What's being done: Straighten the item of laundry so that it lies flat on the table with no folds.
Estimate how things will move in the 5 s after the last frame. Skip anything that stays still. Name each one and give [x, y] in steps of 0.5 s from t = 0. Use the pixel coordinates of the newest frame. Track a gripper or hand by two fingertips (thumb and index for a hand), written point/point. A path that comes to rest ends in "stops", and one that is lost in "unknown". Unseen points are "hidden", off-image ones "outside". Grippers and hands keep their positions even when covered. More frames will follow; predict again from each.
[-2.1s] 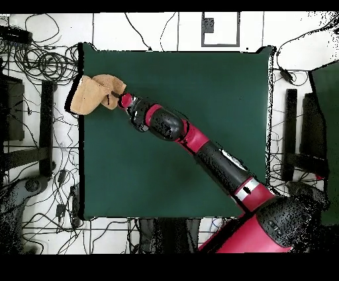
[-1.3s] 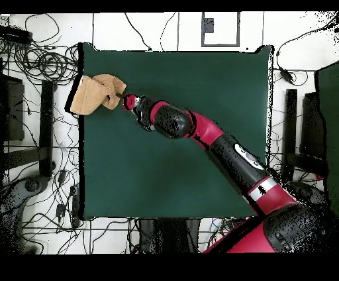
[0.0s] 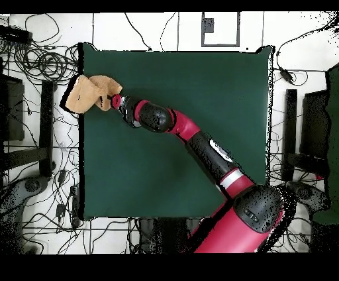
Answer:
robot gripper: [107, 97]/[109, 95] [96, 98]/[98, 96] [94, 96]/[95, 94] [99, 92]/[100, 89] [103, 84]/[105, 82] [107, 76]/[109, 73] [98, 74]/[99, 71] [85, 73]/[86, 71] [83, 81]/[84, 79] [90, 91]/[91, 89] [102, 83]/[104, 82]

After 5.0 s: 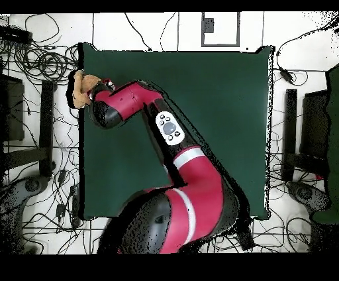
tan towel: [92, 92] [92, 92] [92, 93] [93, 93] [93, 93] [93, 93] [93, 93] [93, 93] [92, 93] [86, 93] [80, 94]
robot gripper: [103, 83]/[105, 82] [107, 85]/[109, 84] [121, 79]/[123, 78] [140, 70]/[143, 70] [151, 70]/[153, 69] [152, 77]/[153, 75] [137, 87]/[138, 85] [113, 94]/[115, 92] [96, 103]/[97, 101] [81, 110]/[82, 108] [72, 120]/[72, 117]
human hand: outside outside outside outside [24, 25]/[19, 28] [27, 38]/[21, 40] [27, 37]/[22, 39] outside outside outside outside

